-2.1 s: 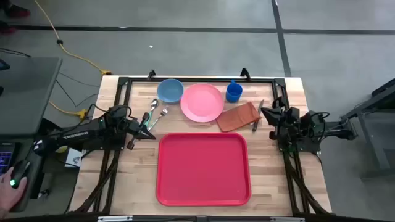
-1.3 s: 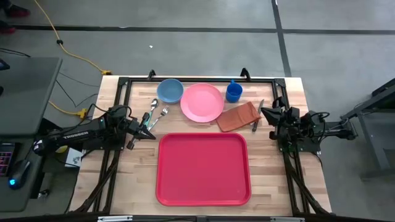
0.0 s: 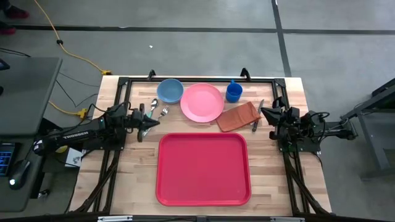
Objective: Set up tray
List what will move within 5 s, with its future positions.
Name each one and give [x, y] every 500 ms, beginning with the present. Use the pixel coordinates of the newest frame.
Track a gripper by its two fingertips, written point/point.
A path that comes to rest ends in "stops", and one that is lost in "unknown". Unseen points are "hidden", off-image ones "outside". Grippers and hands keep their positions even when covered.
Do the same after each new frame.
robot's left gripper: [160, 122]/[160, 124] [160, 118]/[160, 119] [159, 113]/[160, 115] [159, 113]/[160, 115] [159, 113]/[159, 114] [159, 112]/[159, 114] [151, 99]/[152, 101] [140, 86]/[142, 97] stops
robot's right gripper: [262, 109]/[262, 109] [262, 109]/[262, 109] [265, 107]/[265, 107] [268, 105]/[268, 105] [265, 99]/[265, 99] [273, 75]/[277, 71] [271, 68]/[278, 62] [254, 68]/[260, 60] [238, 81]/[243, 73] [238, 92]/[244, 88] [236, 88]/[244, 85]

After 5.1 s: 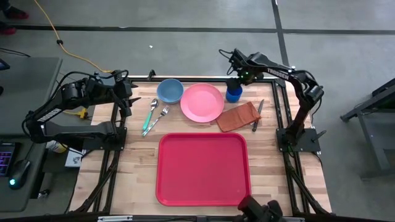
blue cup: [234, 92] [234, 92] [234, 92] [234, 92] [235, 93] [236, 94] [239, 93] [242, 104] [240, 127] [240, 145] [238, 139]
robot's left gripper: [138, 86]/[141, 98] [137, 86]/[140, 98] [137, 87]/[140, 98] [137, 87]/[140, 98] [136, 88]/[139, 99] [136, 88]/[139, 99] [136, 88]/[139, 99] [135, 87]/[139, 98] [129, 81]/[136, 90] stops
robot's right gripper: [237, 86]/[244, 84] [236, 87]/[243, 84] [230, 94]/[236, 90] [228, 96]/[233, 90] [228, 100]/[232, 95] [231, 98]/[231, 98] [232, 93]/[232, 93] [239, 108]/[239, 108] [227, 130]/[227, 130] [231, 145]/[231, 145] [229, 139]/[229, 139]

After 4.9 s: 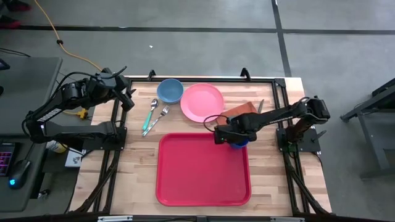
robot's left gripper: [129, 80]/[136, 90] [129, 80]/[136, 90] [129, 80]/[136, 90] [129, 80]/[136, 90] [129, 80]/[135, 90] [129, 81]/[136, 91] [132, 83]/[138, 93] [138, 85]/[143, 96] [142, 89]/[146, 100] stops
robot's right gripper: [230, 139]/[230, 139] [229, 141]/[229, 141] [228, 141]/[228, 141] [226, 142]/[231, 141] [225, 142]/[234, 140] [227, 126]/[235, 125] [246, 90]/[254, 89] [253, 77]/[261, 77] [244, 73]/[251, 71] [230, 79]/[236, 78] [223, 83]/[229, 82]

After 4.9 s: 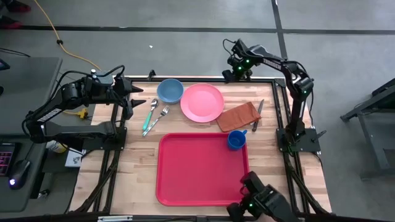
pink plate: [202, 103] [202, 103] [202, 103] [201, 103] [201, 103] [201, 105] [207, 99] [210, 84] [209, 87] [214, 125] [215, 155]
robot's right gripper: [225, 83]/[231, 81] [222, 94]/[228, 94] [218, 98]/[224, 98] [215, 100]/[221, 100] [218, 101]/[219, 101] [220, 102]/[220, 102] [224, 92]/[224, 92] [228, 79]/[228, 79] [234, 84]/[234, 84] [239, 116]/[239, 116] [244, 145]/[244, 145]

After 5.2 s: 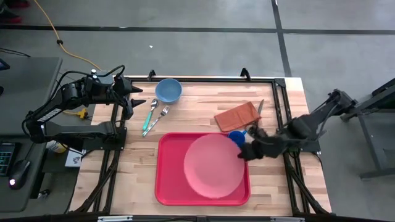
pink plate: [214, 166] [215, 170] [215, 174] [216, 177] [219, 175] [220, 174] stops
robot's right gripper: [237, 157]/[237, 157] [222, 174]/[222, 174] [228, 170]/[228, 170] [236, 173]/[236, 173] [242, 170]/[242, 170] [244, 171]/[244, 171] [244, 172]/[244, 172] [245, 172]/[246, 172] [243, 173]/[248, 172] [235, 167]/[242, 166] [235, 114]/[239, 112]

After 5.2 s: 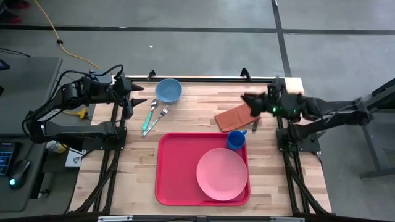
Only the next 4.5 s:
robot's left gripper: [144, 89]/[147, 100] [145, 86]/[148, 98] [145, 87]/[148, 98] [141, 84]/[145, 96] [144, 82]/[147, 93] [144, 75]/[150, 81] [149, 83]/[155, 86] [155, 83]/[162, 86] [158, 88]/[165, 91] [160, 85]/[167, 87]
robot's right gripper: [240, 96]/[243, 94] [238, 62]/[242, 58] [209, 46]/[213, 41] [198, 76]/[200, 71] [198, 77]/[201, 72] [223, 65]/[228, 59] [252, 75]/[258, 69] [256, 87]/[262, 82] stops

